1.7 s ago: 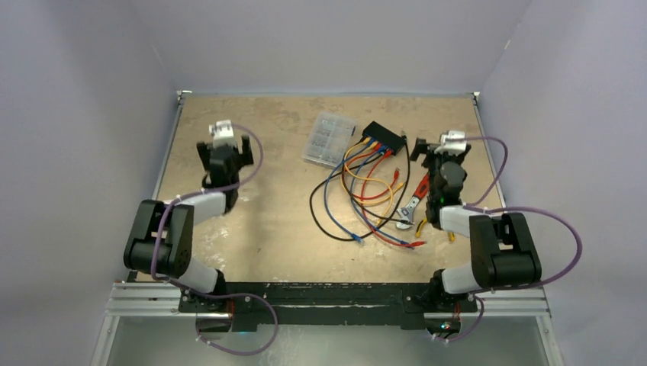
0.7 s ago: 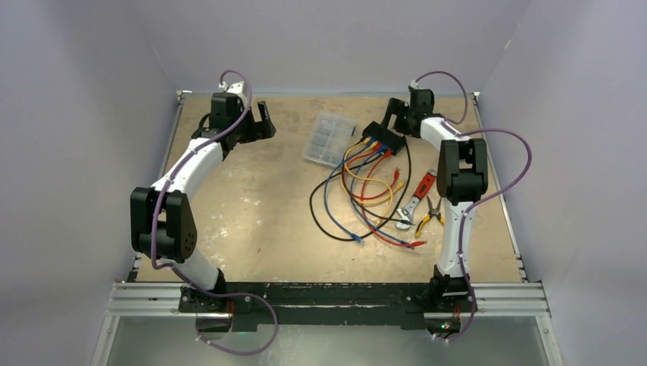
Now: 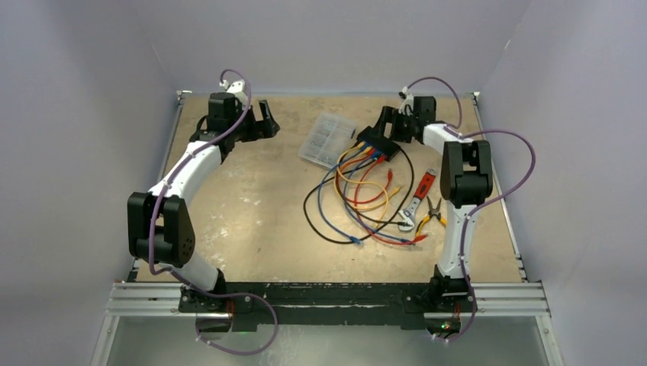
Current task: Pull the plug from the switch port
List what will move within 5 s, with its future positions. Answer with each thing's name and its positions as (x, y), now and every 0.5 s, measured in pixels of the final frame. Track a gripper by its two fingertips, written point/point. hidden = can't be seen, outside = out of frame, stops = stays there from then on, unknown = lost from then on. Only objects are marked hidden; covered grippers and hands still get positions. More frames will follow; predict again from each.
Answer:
black network switch: (378, 144) (373, 149) (367, 155) (362, 161) (356, 167) (350, 173) (345, 179) (345, 179) (345, 179) (340, 178) (311, 179)
clear plastic organizer box: (327, 141) (327, 141) (328, 142) (328, 142) (329, 143) (329, 143) (330, 144) (333, 138) (336, 132) stops
red network cable: (380, 209) (375, 217) (371, 224) (366, 232) (361, 239) (357, 247) (352, 254) (352, 255) (352, 255) (351, 254) (344, 250)
red network cable: (364, 182) (359, 190) (353, 198) (348, 206) (343, 213) (337, 221) (332, 229) (332, 230) (332, 230) (330, 229) (320, 230)
yellow network cables: (364, 185) (359, 192) (354, 199) (348, 206) (343, 213) (338, 220) (333, 227) (333, 227) (333, 227) (331, 227) (322, 230)
blue network cable: (339, 197) (334, 205) (329, 212) (324, 220) (319, 227) (314, 235) (309, 242) (308, 243) (308, 243) (307, 243) (302, 249)
blue network cable: (368, 205) (363, 213) (358, 220) (353, 228) (349, 235) (344, 243) (339, 250) (339, 251) (339, 251) (337, 250) (335, 246)
long black network cable: (359, 196) (355, 201) (352, 207) (348, 212) (344, 218) (340, 223) (337, 228) (337, 228) (337, 228) (336, 228) (329, 231)
short black network cable: (360, 193) (354, 201) (349, 208) (343, 216) (337, 224) (331, 232) (326, 239) (326, 240) (326, 240) (324, 239) (320, 240)
robot's left gripper: (253, 131)/(279, 127) (250, 137)/(276, 133) (243, 161)/(269, 154) (249, 177)/(272, 166) (257, 183)/(278, 172) (288, 199)/(305, 193) (310, 175)/(324, 169) (321, 151)/(334, 145) (331, 162)/(344, 160) (323, 169)/(333, 168) (289, 175)/(300, 174)
robot's right gripper: (369, 135)/(387, 138) (336, 172)/(353, 170) (348, 164)/(367, 159) (352, 157)/(373, 153) (366, 158)/(389, 158) (361, 197)/(381, 202) (354, 189)/(372, 194) (352, 183)/(369, 187) (354, 192)/(370, 196) (342, 188)/(352, 192) (312, 190)/(323, 192)

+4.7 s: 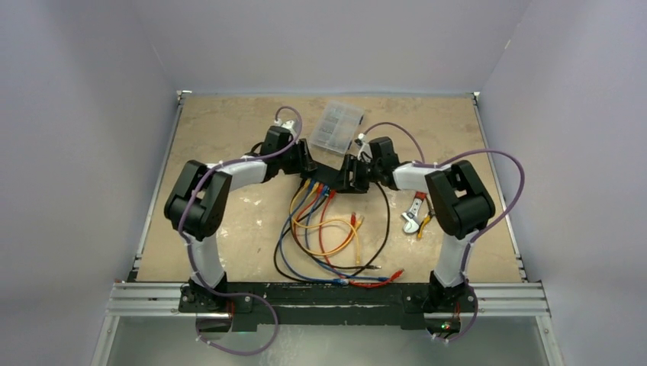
black network switch: (326, 176) (298, 182) (291, 181) (289, 181) (289, 181) (289, 181) (297, 186) (312, 181) (314, 180) (313, 180) (301, 191)
red network cable: (347, 250) (342, 251) (338, 243) (338, 243) (338, 243) (339, 243) (359, 227) (372, 221) (374, 220) (374, 219) (365, 214)
red network cable: (325, 228) (315, 230) (312, 229) (312, 228) (312, 228) (312, 228) (340, 221) (357, 214) stops
yellow network cables: (325, 227) (320, 233) (315, 231) (315, 231) (315, 231) (315, 231) (341, 223) (356, 215) stops
blue network cable: (301, 243) (303, 255) (301, 253) (301, 253) (301, 253) (311, 253) (348, 250) (363, 244) stops
blue network cable: (334, 247) (336, 246) (332, 243) (332, 243) (332, 243) (333, 243) (357, 228) (367, 222) (369, 221) (369, 221) (364, 217)
long black network cable: (333, 228) (326, 233) (322, 234) (321, 234) (321, 234) (323, 235) (357, 231) (364, 227) stops
short black network cable: (320, 238) (319, 243) (310, 237) (310, 237) (310, 237) (311, 237) (341, 230) (358, 223) stops
robot's left gripper: (308, 170)/(319, 169) (276, 187)/(290, 185) (259, 190)/(285, 186) (278, 168)/(295, 167) (287, 167)/(300, 165) (285, 172)/(292, 170) (278, 181)/(283, 179) (280, 199)/(286, 197) (284, 169)/(295, 167) (299, 173)/(309, 171) (293, 185)/(301, 184)
robot's right gripper: (329, 187)/(339, 191) (302, 189)/(315, 189) (303, 195)/(319, 193) (285, 233)/(291, 228) (259, 267)/(260, 266) (273, 251)/(273, 251) (305, 232)/(305, 232) (315, 215)/(316, 215) (323, 190)/(336, 189) (325, 194)/(340, 194) (312, 188)/(326, 188)

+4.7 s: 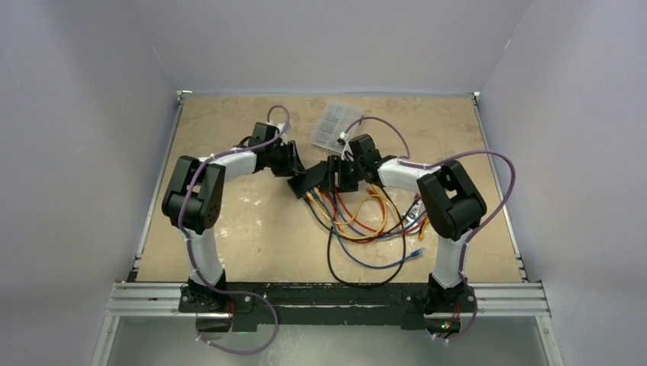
black network switch: (309, 179) (294, 201) (287, 212) (284, 219) (285, 219) (285, 219) (279, 222) stops
red network cable: (372, 217) (359, 210) (356, 207) (355, 206) (356, 206) (356, 206) (351, 208) stops
red network cable: (355, 210) (354, 210) (346, 215) (342, 219) (343, 219) (343, 219) (339, 222) stops
yellow network cables: (355, 212) (354, 214) (346, 217) (342, 219) stops
blue network cable: (367, 219) (362, 214) (358, 213) (355, 213) (356, 213) (356, 213) (352, 215) stops
long black network cable: (364, 226) (363, 232) (362, 235) stops
short black network cable: (359, 220) (357, 221) (351, 223) (347, 224) (347, 225) (347, 225) (342, 228) stops
robot's left gripper: (298, 175)/(306, 173) (291, 197)/(299, 195) (283, 215)/(291, 213) (266, 214)/(292, 209) (267, 204)/(287, 198) (274, 206)/(287, 201) (272, 209)/(285, 204) (268, 210)/(282, 205) stops
robot's right gripper: (319, 190)/(333, 191) (303, 192)/(314, 192) (292, 204)/(302, 201) (295, 203)/(307, 200) (312, 201)/(323, 200) (309, 209)/(316, 209) (299, 213)/(302, 213) (306, 211)/(314, 211) (305, 216)/(309, 217) (298, 210)/(302, 211) (294, 213)/(296, 214)

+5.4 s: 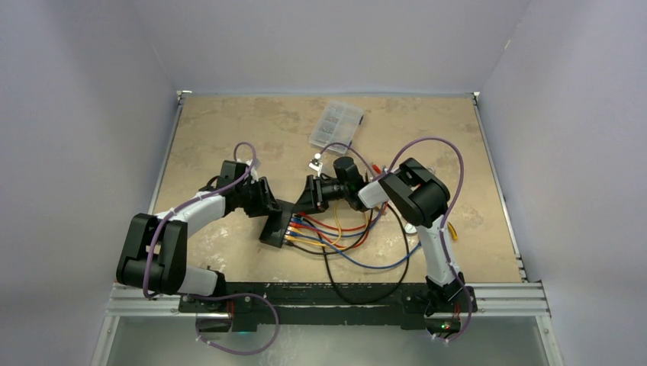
robot's left gripper: (272, 211)/(281, 208) (272, 211)/(281, 208) (272, 211)/(281, 209) (266, 208)/(279, 204) (275, 207)/(290, 207) (278, 218)/(291, 220) (278, 218)/(291, 221) (279, 217)/(290, 220) (278, 215)/(289, 218) (275, 213)/(291, 218) (278, 199)/(299, 200)
robot's right gripper: (292, 211)/(297, 213) (296, 210)/(299, 212) (297, 211)/(298, 211) (297, 211)/(298, 211) (298, 211)/(298, 211) (298, 211)/(298, 211) (298, 211)/(299, 211) (298, 212)/(299, 212) (303, 213)/(304, 213) (306, 211)/(307, 211) (308, 189)/(313, 188)

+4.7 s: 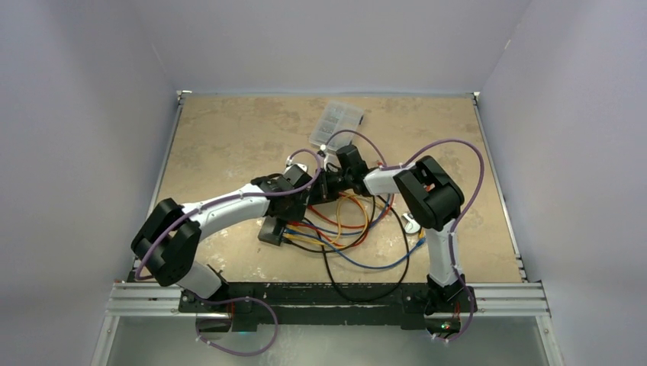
red network cable: (355, 206) (355, 205) (356, 204) (356, 204) (356, 205) (353, 205) (344, 193) (330, 173) (327, 156) (335, 137) (344, 110)
robot's left gripper: (278, 212)/(297, 216) (273, 190)/(294, 188) (245, 181)/(265, 175) (238, 180)/(260, 175) (238, 179)/(260, 175) (239, 180)/(260, 176) stops
robot's right gripper: (306, 203)/(307, 203) (310, 183)/(318, 182) (312, 197)/(321, 194) (314, 206)/(320, 203) (315, 205)/(315, 205) (307, 198)/(307, 198) (310, 158)/(310, 158) (312, 138)/(312, 138) (319, 120)/(319, 120) (332, 100)/(332, 100) (346, 78)/(346, 78)

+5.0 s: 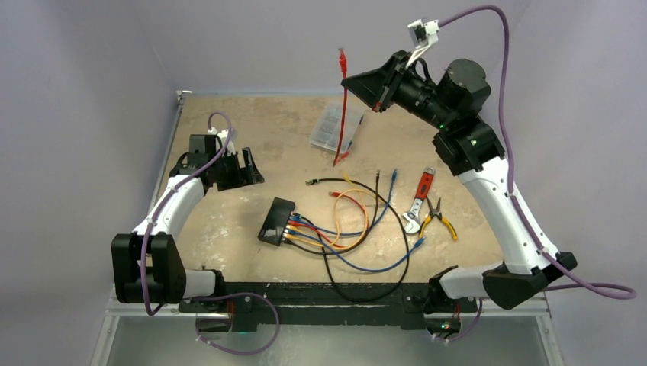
red network cable: (343, 109) (360, 114) (380, 126) (404, 133) (431, 132) (428, 143) (423, 150) (420, 153) stops
robot's right gripper: (345, 79)/(345, 79) (358, 70)/(358, 70) (355, 94)/(355, 94) (397, 93)/(397, 93) (428, 87)/(428, 87) (411, 111)/(411, 111) (398, 114)/(398, 114) (388, 118)/(394, 119) (383, 121)/(396, 123) (355, 155)/(369, 155) (328, 186)/(341, 184)

